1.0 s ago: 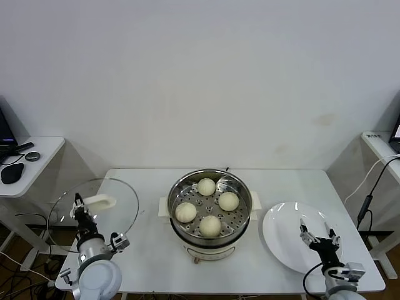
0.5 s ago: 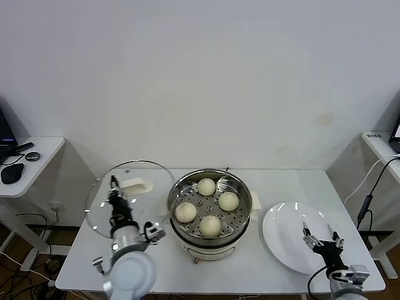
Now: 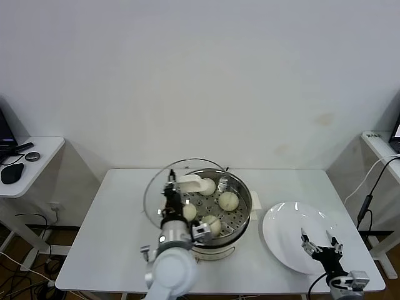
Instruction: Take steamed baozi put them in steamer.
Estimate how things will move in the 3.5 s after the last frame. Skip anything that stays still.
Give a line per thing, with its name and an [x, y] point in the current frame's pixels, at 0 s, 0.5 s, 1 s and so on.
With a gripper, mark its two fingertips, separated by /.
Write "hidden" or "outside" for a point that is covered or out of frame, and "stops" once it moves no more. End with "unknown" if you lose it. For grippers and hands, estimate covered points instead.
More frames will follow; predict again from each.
glass lid with white handle: [187, 196] [206, 196] [210, 199] [210, 202] stops
robot's left gripper: [171, 170]/[172, 172] [198, 171]/[199, 173] [201, 174]/[201, 177] [202, 177]/[202, 180] [203, 179]/[204, 181] [205, 180]/[206, 187] [198, 179]/[205, 199] [154, 181]/[174, 198]
robot's right gripper: [329, 230]/[305, 227] [328, 231]/[304, 229] [327, 231]/[303, 228] [326, 231]/[302, 228] [326, 231]/[302, 228] [325, 231]/[301, 228] [327, 231]/[303, 228] [321, 229]/[296, 229]

